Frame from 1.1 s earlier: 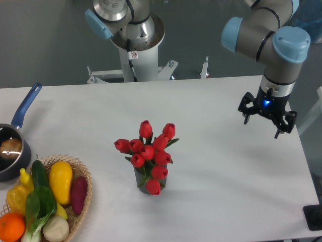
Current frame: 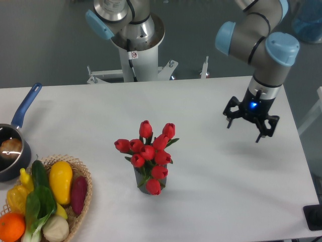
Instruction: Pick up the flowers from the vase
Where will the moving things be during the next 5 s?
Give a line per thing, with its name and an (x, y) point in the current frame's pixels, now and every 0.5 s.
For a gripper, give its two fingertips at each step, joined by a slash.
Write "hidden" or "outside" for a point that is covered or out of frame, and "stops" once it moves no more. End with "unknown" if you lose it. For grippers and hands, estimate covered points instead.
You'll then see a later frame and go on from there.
red tulip bouquet: (149, 156) (149, 156) (149, 156) (149, 156) (148, 157) (146, 158) (149, 155) (155, 148) (170, 133) (184, 117) (214, 107)
gripper: (257, 139)/(231, 127) (226, 146)/(201, 131) (197, 152)/(173, 134) (177, 157)/(154, 136) (156, 158)/(147, 148) (153, 154)/(152, 153) (152, 150)/(151, 149) (158, 140)/(157, 139) (168, 127)/(167, 126) (180, 115)/(178, 114) (210, 102)/(209, 101)

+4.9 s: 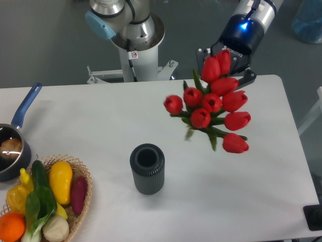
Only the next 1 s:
red tulip bouquet: (210, 105) (242, 120) (255, 123)
gripper: (207, 101)/(205, 100) (236, 110)/(235, 110) (255, 110)/(255, 110)

